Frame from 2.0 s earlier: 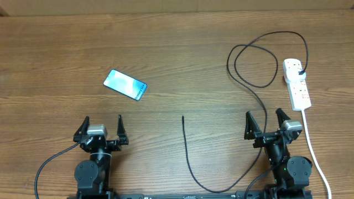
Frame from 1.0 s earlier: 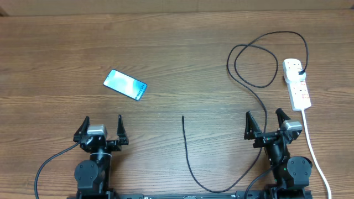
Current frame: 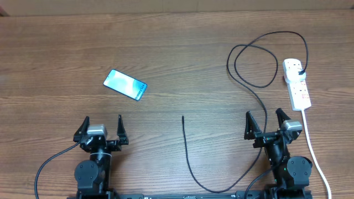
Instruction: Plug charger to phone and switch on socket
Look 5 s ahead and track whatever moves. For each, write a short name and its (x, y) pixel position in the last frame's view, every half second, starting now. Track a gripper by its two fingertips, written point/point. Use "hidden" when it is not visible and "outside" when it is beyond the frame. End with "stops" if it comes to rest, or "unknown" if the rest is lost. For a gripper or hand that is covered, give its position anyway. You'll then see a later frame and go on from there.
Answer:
robot's left gripper: (89, 118)/(119, 116) (89, 118)/(119, 116) (89, 118)/(119, 116) (89, 118)/(119, 116) (89, 118)/(119, 116) (88, 117)/(118, 115) (83, 117)/(116, 116) (71, 107)/(108, 106) (75, 92)/(109, 87) (96, 94)/(125, 88) (96, 90)/(120, 71)

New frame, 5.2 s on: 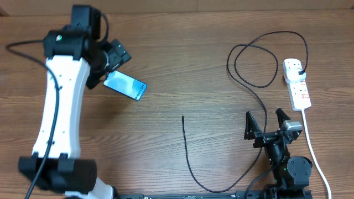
robot's left gripper: (99, 80)/(123, 60) (108, 81)/(127, 60) (118, 89)/(135, 72) (117, 94)/(131, 75) (119, 94)/(133, 75) (107, 91)/(122, 69) (100, 88)/(115, 64) (111, 100)/(124, 77) (120, 97)/(129, 74) (114, 98)/(124, 75) (116, 96)/(126, 74)

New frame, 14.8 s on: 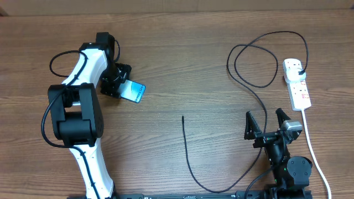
blue-screen smartphone: (124, 88) (124, 88) (124, 88) (124, 88) (124, 88) (126, 87) (127, 84) (139, 69) (155, 66) (160, 64) (161, 63)
robot's left gripper: (120, 97)/(127, 80) (120, 97)/(127, 80) (120, 97)/(127, 80) (120, 96)/(127, 81) (120, 96)/(127, 81) (122, 95)/(129, 80) (123, 92)/(130, 76) (137, 77)/(143, 60) (153, 75)/(157, 56) (158, 74)/(160, 54) (158, 76)/(161, 55)

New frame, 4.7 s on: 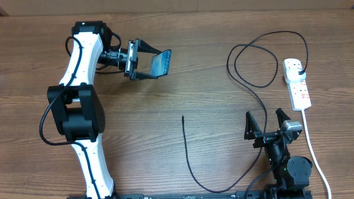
robot's right gripper: (249, 113)/(277, 110) (249, 113)/(277, 110) (249, 113)/(277, 110) (249, 113)/(277, 110) (249, 113)/(277, 110) (249, 113)/(277, 110) (249, 113)/(277, 110) (249, 113)/(277, 110) (248, 113)/(276, 109) (245, 104)/(273, 100) (219, 82)/(233, 76)

